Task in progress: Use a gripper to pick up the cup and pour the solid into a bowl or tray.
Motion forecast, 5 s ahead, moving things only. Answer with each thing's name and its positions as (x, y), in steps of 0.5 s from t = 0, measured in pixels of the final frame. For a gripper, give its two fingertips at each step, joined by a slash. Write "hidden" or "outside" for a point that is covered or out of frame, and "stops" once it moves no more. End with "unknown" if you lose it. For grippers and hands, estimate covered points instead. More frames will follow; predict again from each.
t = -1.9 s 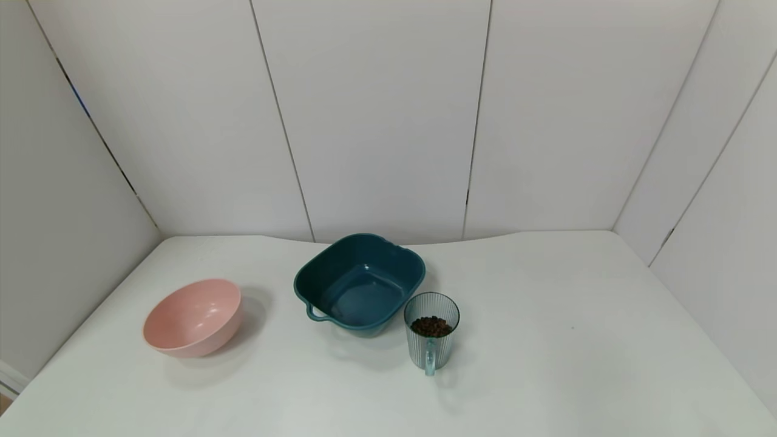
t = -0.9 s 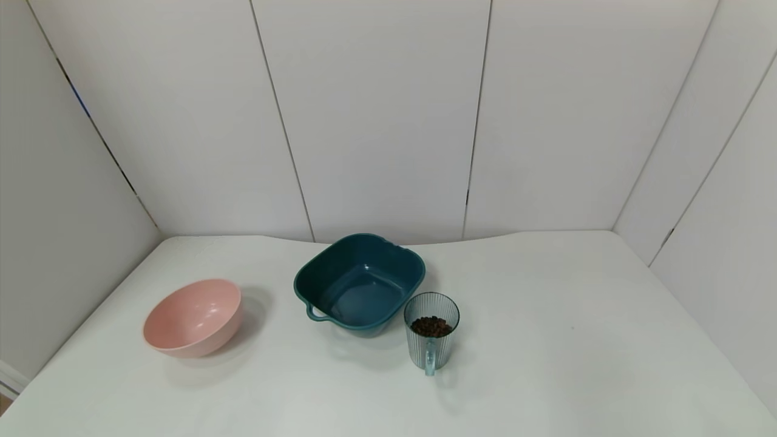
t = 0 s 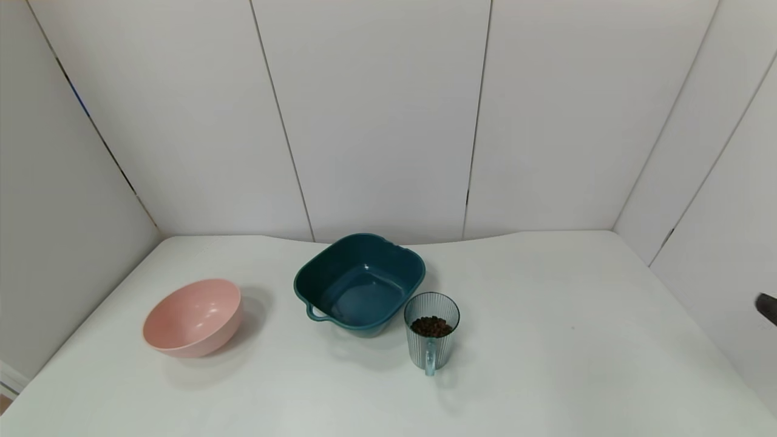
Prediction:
robot's right gripper: (748, 301)/outside (605, 303)/(658, 284) (541, 341)/(580, 313) (506, 365)/(537, 332) (478, 371)/(503, 333) (460, 364)/(484, 327) (446, 363)/(470, 324) (437, 363)/(460, 323) (424, 364)/(448, 323) (418, 365)/(442, 324) (414, 363)/(438, 323)

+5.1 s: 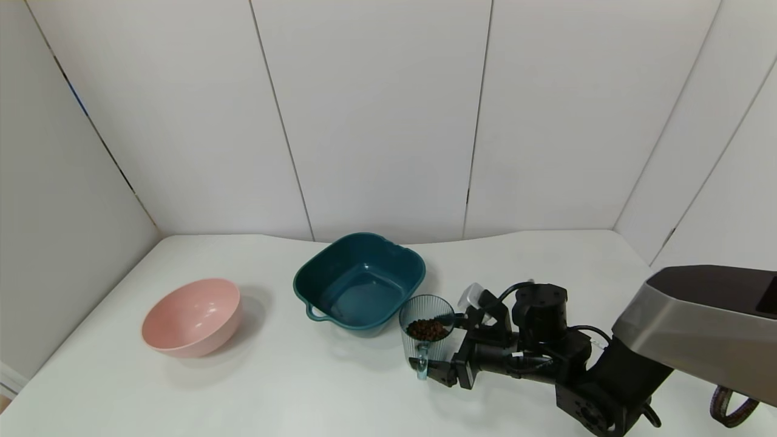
clear blue ribbed cup: (426, 334) (426, 333) (426, 332) (428, 330) (431, 327) (434, 312) (438, 285) (441, 257) (439, 246) (430, 251) (426, 250)
brown coffee beans: (426, 331) (426, 331) (426, 331) (428, 328) (431, 325) (435, 312) (440, 289) (444, 266) hidden hidden hidden
robot's right gripper: (413, 363)/(437, 323) (409, 356)/(433, 318) (404, 354)/(429, 316) (406, 351)/(426, 320) (409, 350)/(428, 319) (414, 337)/(435, 307) (425, 305)/(449, 280) (425, 273)/(453, 249) (422, 261)/(450, 232) (419, 270)/(446, 238) (422, 279)/(446, 243)

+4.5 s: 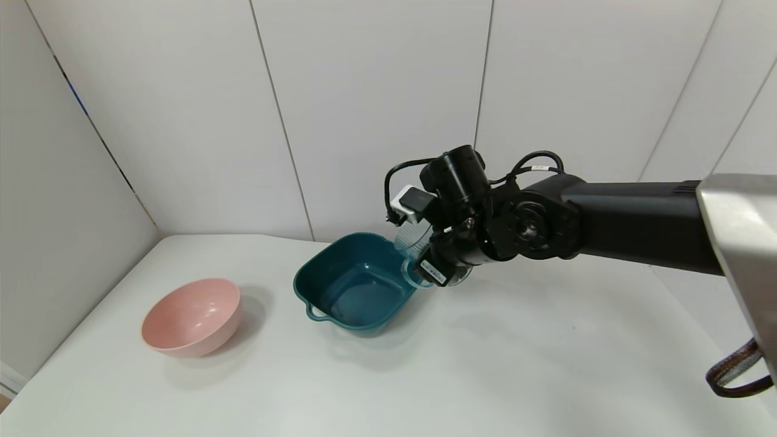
clear blue ribbed cup: (430, 251) (425, 250) (421, 250) (417, 248) (415, 244) (417, 236) (419, 237) (417, 236) (419, 233) (417, 235) (413, 239)
robot's right gripper: (419, 271)/(446, 238) (423, 279)/(446, 242) (427, 271)/(445, 232) (429, 270)/(441, 230) (428, 263)/(436, 222) (422, 248)/(424, 208) (424, 251)/(424, 211) (425, 251)/(423, 210) (427, 249)/(423, 208) (424, 252)/(417, 211) (424, 255)/(414, 214)

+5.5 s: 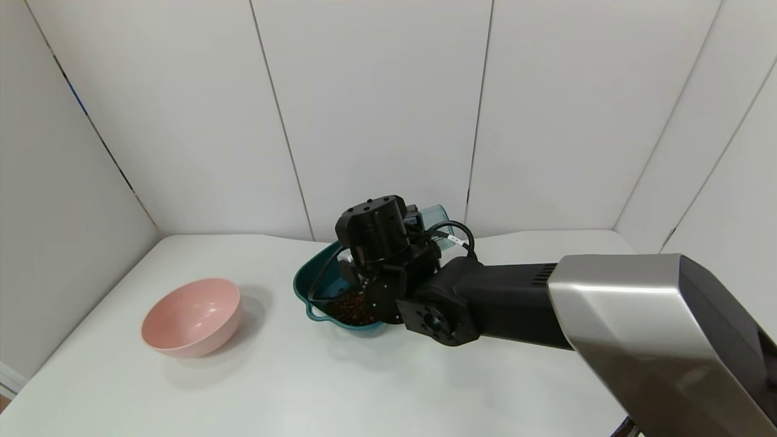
clear blue ribbed cup: (414, 238) (415, 239) (413, 248) (416, 257) (429, 254) (450, 245) (475, 236) (485, 233) (489, 246) (492, 263) (492, 270)
robot's right gripper: (423, 253)/(414, 213) (420, 254)/(414, 213) (416, 264)/(416, 223) (414, 280)/(425, 238) (414, 285)/(443, 250) (427, 260)/(468, 237) (458, 236)/(501, 224) (459, 237)/(501, 231) (469, 251)/(508, 248) (475, 265)/(512, 263) (475, 271)/(511, 270)

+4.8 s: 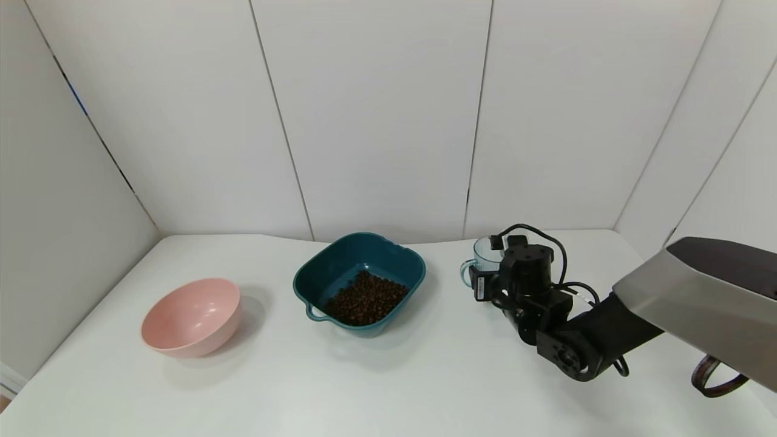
robot's right gripper: (475, 270)/(511, 269) (474, 274)/(512, 272) (472, 274)/(514, 273) (472, 279)/(516, 277) (481, 285)/(527, 281) (516, 287)/(569, 280) (604, 302)/(667, 292) (700, 337)/(767, 319) outside outside outside

